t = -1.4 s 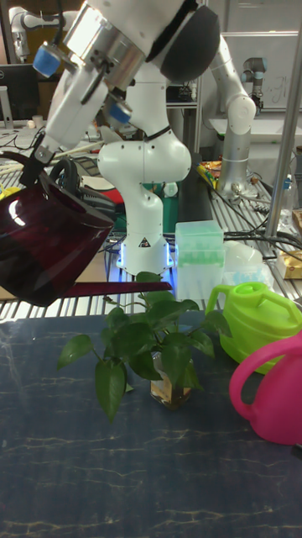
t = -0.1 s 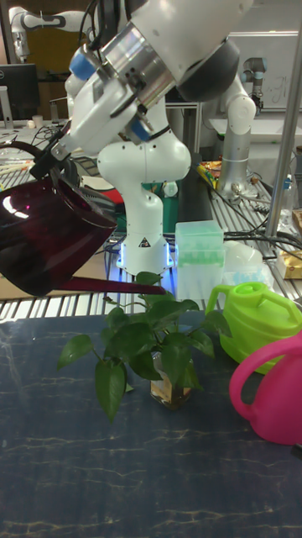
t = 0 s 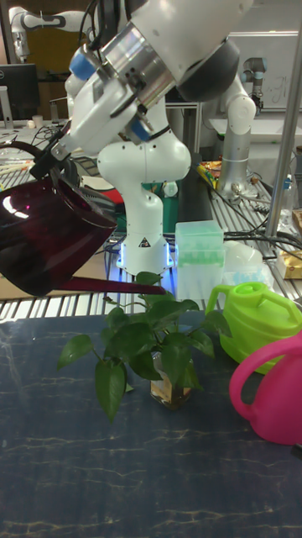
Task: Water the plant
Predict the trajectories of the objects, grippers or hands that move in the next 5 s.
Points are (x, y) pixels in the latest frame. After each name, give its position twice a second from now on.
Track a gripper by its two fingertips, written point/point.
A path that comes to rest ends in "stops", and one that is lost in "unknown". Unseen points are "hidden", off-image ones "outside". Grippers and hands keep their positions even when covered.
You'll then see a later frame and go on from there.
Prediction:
dark red watering can: (50, 235) (51, 242) (52, 250) (53, 254) (52, 250) (52, 245) (53, 242) (55, 238) (48, 240) (37, 247) (26, 257)
robot gripper: (34, 177)/(38, 164) (36, 187)/(38, 172) (38, 197)/(38, 180) (39, 202)/(39, 184) (40, 200)/(38, 182) (41, 197)/(38, 180) (41, 196)/(36, 179) (38, 197)/(32, 180) (28, 200)/(17, 185) (15, 207)/(4, 195) (6, 217)/(0, 206)

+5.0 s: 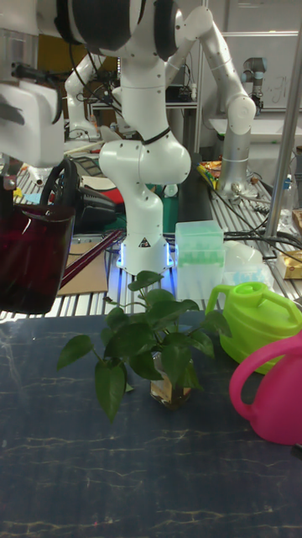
dark red watering can: (26, 257) (25, 273) (25, 289) (26, 305) (31, 325) (36, 344) (40, 358) (41, 363) (42, 368) (40, 373) (30, 388)
robot gripper: (6, 217)/(0, 206) (9, 238)/(0, 226) (12, 258)/(0, 247) (15, 279)/(1, 267) (22, 300)/(4, 289) (28, 322)/(7, 310) (33, 337)/(10, 326) (34, 343)/(11, 332) (35, 349)/(12, 338) (37, 353)/(12, 342) (43, 354)/(7, 343)

